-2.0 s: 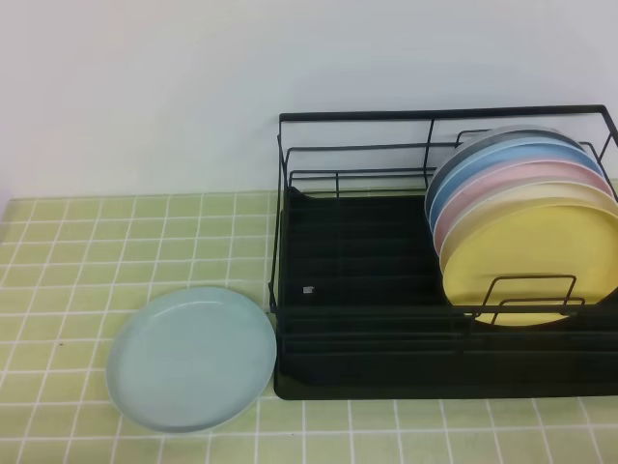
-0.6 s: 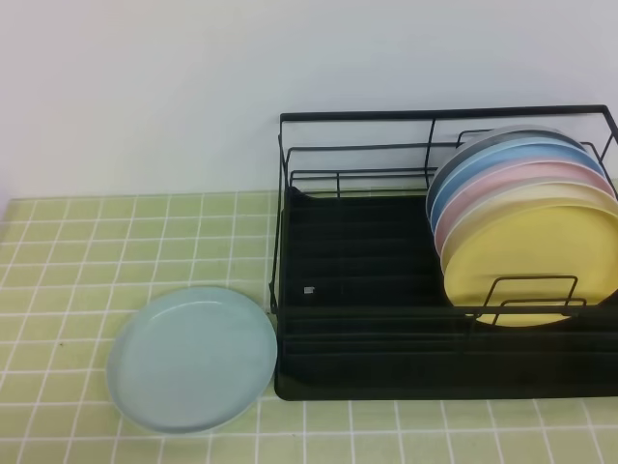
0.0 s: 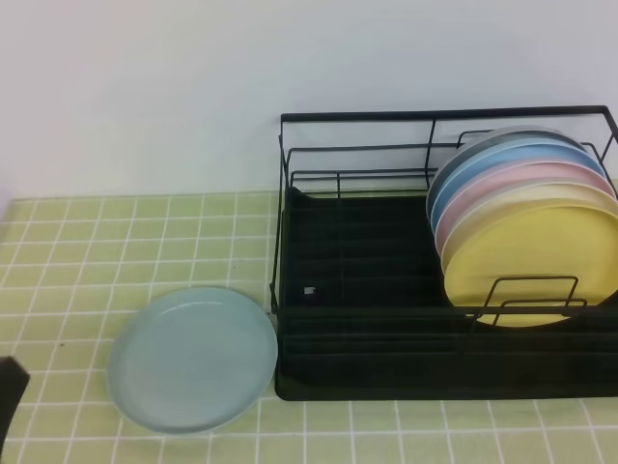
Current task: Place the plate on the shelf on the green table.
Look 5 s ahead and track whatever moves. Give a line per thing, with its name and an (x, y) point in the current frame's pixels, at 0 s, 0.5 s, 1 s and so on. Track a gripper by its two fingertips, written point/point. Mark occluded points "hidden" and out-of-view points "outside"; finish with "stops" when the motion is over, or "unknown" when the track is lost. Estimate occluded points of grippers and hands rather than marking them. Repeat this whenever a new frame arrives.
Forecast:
pale green plate: (191, 360) (191, 360) (191, 360) (191, 360) (194, 357) (195, 355) (164, 283) (208, 201) (373, 248) (421, 271) (426, 268)
left gripper: (23, 368)/(12, 410) (106, 337)/(102, 367) (99, 337)/(92, 335) (116, 356)/(106, 350) (123, 352)/(117, 357) (127, 351)/(121, 359) (87, 263)/(83, 276) (112, 198)/(106, 207) (262, 213)/(254, 233) (308, 223)/(299, 246) (312, 223)/(303, 246)
right gripper: outside outside outside outside outside outside outside outside (616, 334)/(591, 313) (601, 295)/(559, 273) (559, 219)/(538, 231)

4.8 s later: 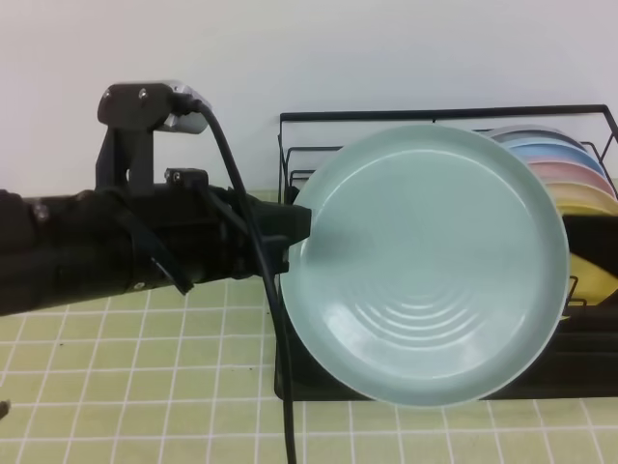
pale green plate: (425, 265) (428, 273) (426, 270) (427, 279) (502, 212) (541, 212) (545, 233) (546, 253) (537, 268) (535, 278) (534, 286)
left gripper: (310, 221)/(301, 245) (314, 225)/(305, 248) (313, 223)/(304, 246) (335, 234)/(311, 247) (372, 238)/(323, 220) (365, 221)/(333, 215) (371, 232)/(341, 224) (377, 241)/(348, 232) (379, 244)/(350, 235) (353, 269)/(343, 246) (295, 293)/(304, 249)
right gripper: (564, 230)/(541, 238) (550, 203)/(533, 220) (509, 263)/(517, 267) (512, 264)/(519, 268) (578, 189)/(584, 198) (609, 172)/(614, 180) (602, 192)/(606, 184) (591, 213)/(595, 191) (574, 226)/(579, 205) outside outside

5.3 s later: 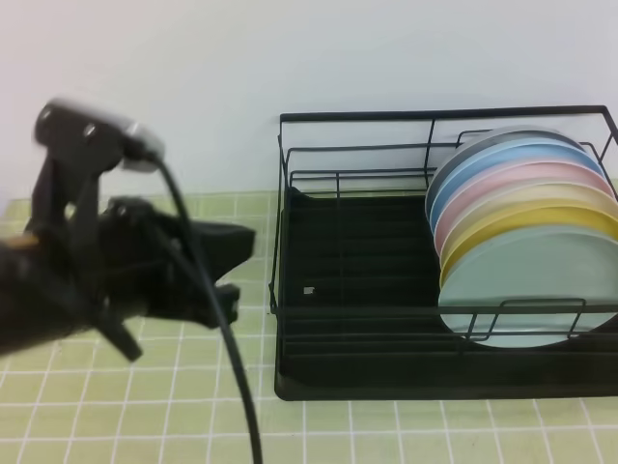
left gripper: (238, 303)/(253, 242) (174, 340)/(157, 278) (189, 352)/(173, 298) (54, 358)/(37, 262) (21, 422)/(0, 317) outside outside outside outside outside outside

